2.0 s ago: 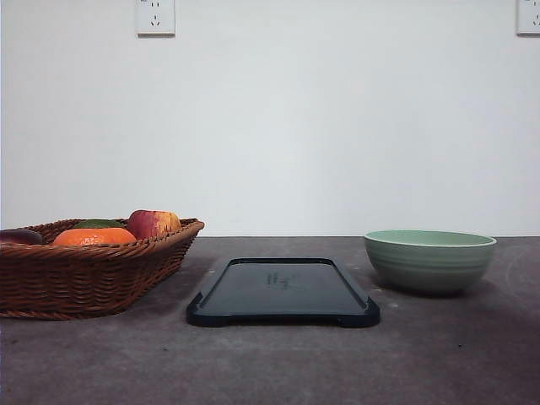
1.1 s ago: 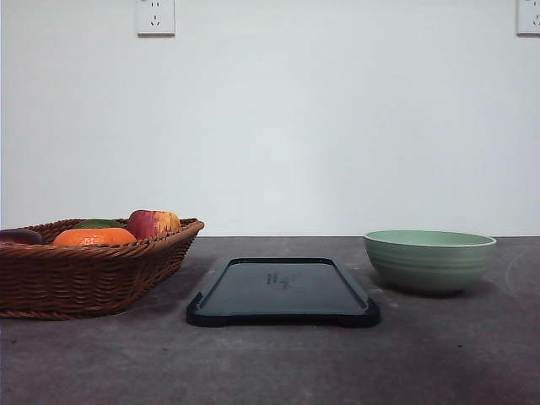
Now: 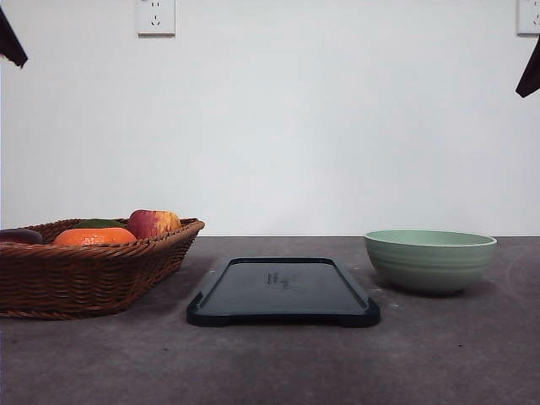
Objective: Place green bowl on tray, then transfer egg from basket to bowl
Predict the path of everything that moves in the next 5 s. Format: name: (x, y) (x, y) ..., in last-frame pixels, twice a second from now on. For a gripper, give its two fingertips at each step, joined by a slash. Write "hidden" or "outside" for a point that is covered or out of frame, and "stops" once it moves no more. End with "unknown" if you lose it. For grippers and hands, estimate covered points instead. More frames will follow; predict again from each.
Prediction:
green bowl: (430, 262) (430, 262) (430, 262) (432, 261) (421, 247) (326, 188) (282, 215) (278, 252) (273, 257) stops
robot's right gripper: (517, 98)/outside (518, 120)/outside (486, 161)/(513, 169) (478, 242)/(502, 249) (490, 246)/(490, 246) (365, 148)/(365, 148) (323, 222)/(323, 222) (316, 250)/(324, 252) (310, 197)/(330, 202) (321, 116)/(341, 122) (421, 132)/(443, 136)

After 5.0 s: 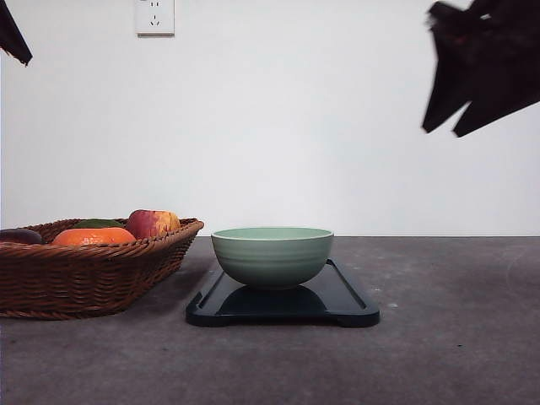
brown egg: hidden hidden hidden hidden hidden hidden hidden (117, 207) (220, 162) (278, 166) hidden
robot's left gripper: outside/(23, 58) (55, 100)/(86, 86) (79, 184)/(112, 180) (82, 247)/(121, 244) (84, 260)/(123, 258) (94, 266)/(111, 265) (87, 265)/(105, 264) (113, 204)/(130, 203) (235, 135)/(250, 130) (287, 182)/(303, 179) (281, 251)/(297, 250)
robot's right gripper: (421, 132)/(443, 136) (455, 133)/(479, 137) stops

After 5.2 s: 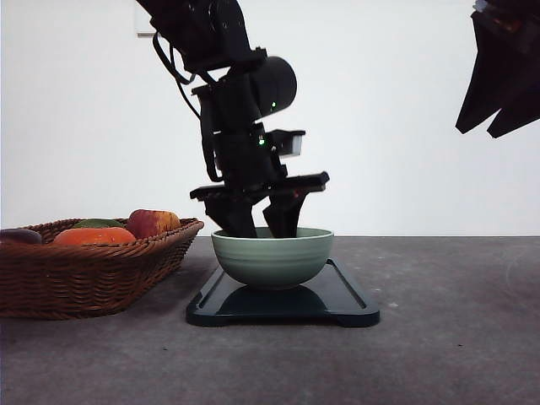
robot's left gripper: (276, 266)/(291, 266) (271, 271)/(297, 272) (272, 247)/(300, 246) (258, 159)/(285, 153) (181, 73)/(208, 61) (22, 102)/(57, 86) (10, 96)/(10, 96) (5, 101)/(5, 101) outside outside outside
robot's right gripper: (455, 133)/(479, 137) (455, 133)/(479, 137) (456, 133)/(479, 138) (459, 137)/(482, 141) (460, 137)/(483, 142) (459, 137)/(482, 141) (468, 138)/(470, 139) stops

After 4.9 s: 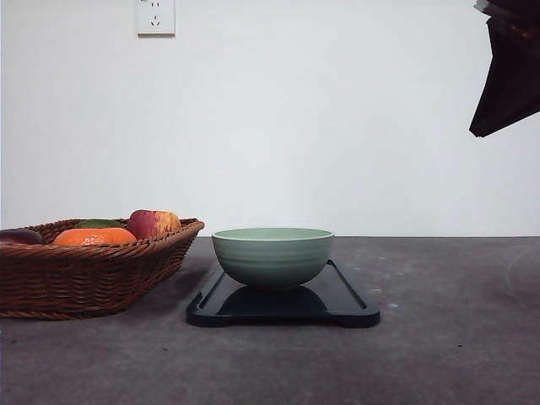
robot's right gripper: (467, 136)/(468, 136) (496, 108)/(498, 108) outside outside stops

